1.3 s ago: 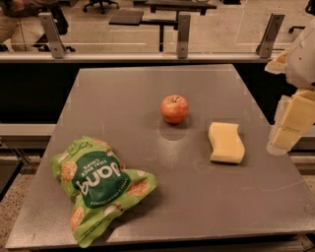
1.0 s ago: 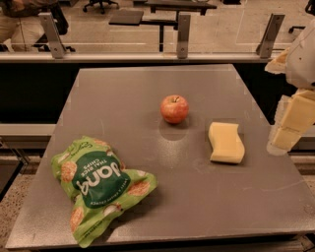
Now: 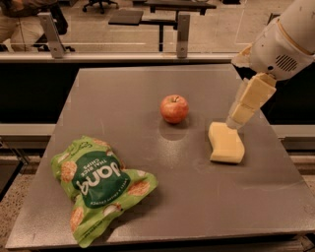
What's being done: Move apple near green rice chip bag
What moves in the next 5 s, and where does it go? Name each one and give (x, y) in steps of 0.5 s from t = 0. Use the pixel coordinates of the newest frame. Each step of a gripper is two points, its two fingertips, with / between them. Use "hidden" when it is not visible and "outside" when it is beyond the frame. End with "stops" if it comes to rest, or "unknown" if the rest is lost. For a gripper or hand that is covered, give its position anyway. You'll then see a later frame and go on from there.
red apple: (174, 109) (174, 109) (174, 109) (175, 109) (174, 112) (171, 114) (161, 114) (144, 128) (137, 136) (136, 140) (135, 145)
robot gripper: (232, 125)/(232, 111) (200, 128)/(200, 112) (178, 132)/(180, 113) (171, 134)/(175, 110) (169, 131)/(172, 109) (167, 127)/(169, 108) (158, 129)/(158, 107) (143, 144)/(141, 120) (138, 153)/(134, 127) (137, 158)/(133, 131) (137, 163)/(132, 135)

